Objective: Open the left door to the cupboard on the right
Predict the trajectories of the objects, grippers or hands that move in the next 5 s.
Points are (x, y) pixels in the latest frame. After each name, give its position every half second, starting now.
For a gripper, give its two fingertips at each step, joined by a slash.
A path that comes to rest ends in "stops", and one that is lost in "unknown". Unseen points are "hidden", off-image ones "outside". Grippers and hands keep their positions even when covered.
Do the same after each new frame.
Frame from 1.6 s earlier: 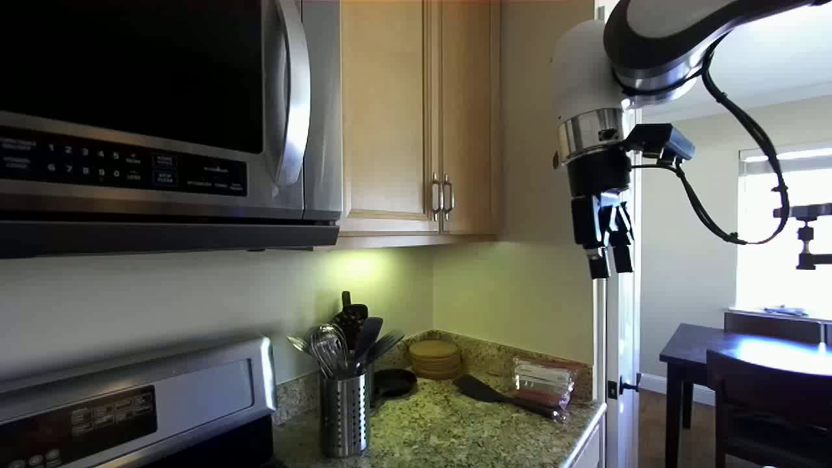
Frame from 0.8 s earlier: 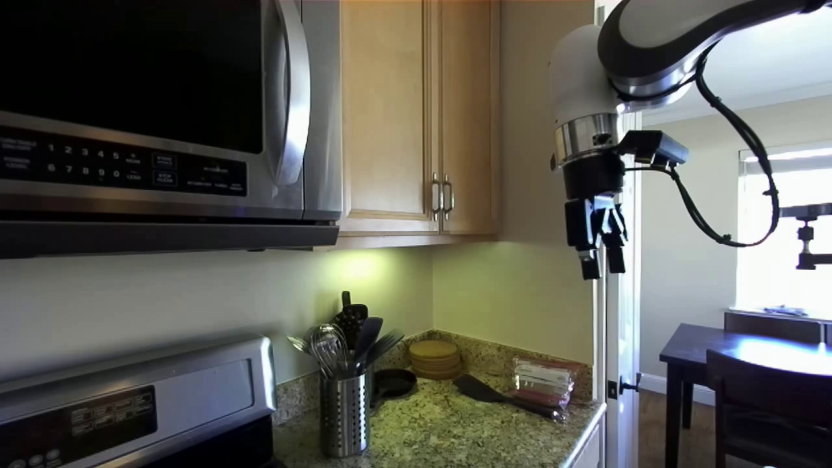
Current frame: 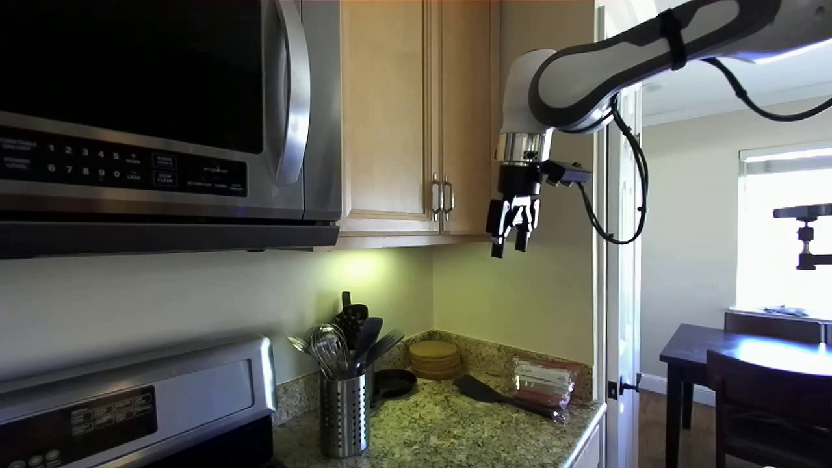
wooden cupboard door with metal handle: (390, 114) (390, 114) (390, 114) (390, 114) (390, 114) (390, 114) (390, 114) (390, 114) (391, 114) (399, 115) (412, 116)
gripper: (519, 250)/(498, 256) (515, 250)/(494, 257) (506, 244)/(484, 252) (482, 227)/(459, 233) (465, 213)/(442, 217) (458, 206)/(437, 206) (450, 201)/(432, 200) (442, 200)/(436, 200) (442, 200)/(438, 200) (458, 197)/(454, 198) (480, 192)/(475, 193)

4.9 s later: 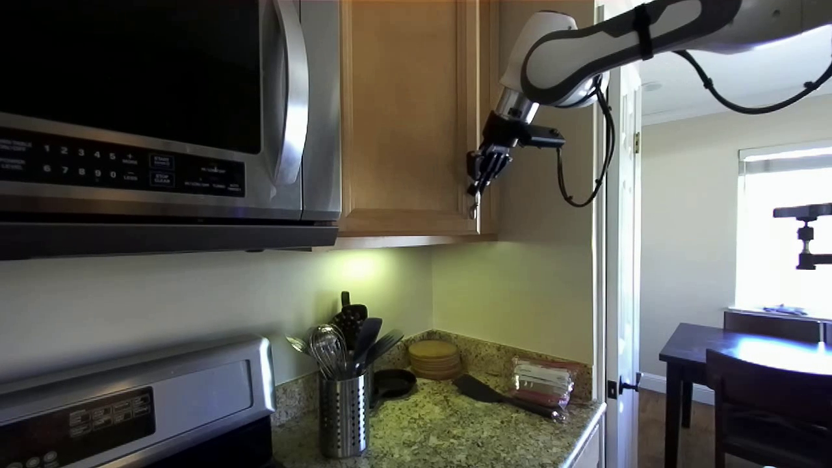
gripper: (477, 193)/(472, 194) (495, 185)/(491, 185) (494, 172)/(486, 175) (498, 196)/(490, 191) (549, 245)/(540, 238) (601, 247)/(580, 244) (597, 240)/(572, 246) (545, 238)/(519, 242) (513, 228)/(490, 228) (498, 220)/(478, 215) (488, 205)/(473, 199)

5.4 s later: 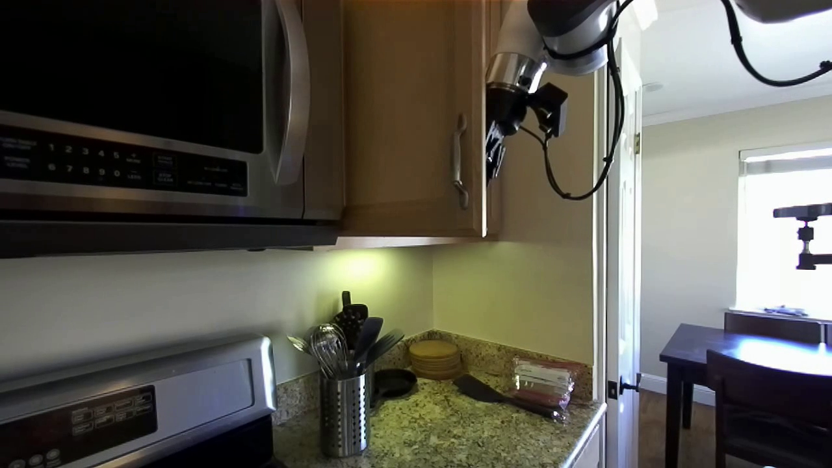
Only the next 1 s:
wooden cupboard door with metal handle: (415, 116) (400, 116) (391, 116)
gripper: (477, 197)/(466, 189) (490, 220)/(475, 218) (523, 281)/(498, 296)

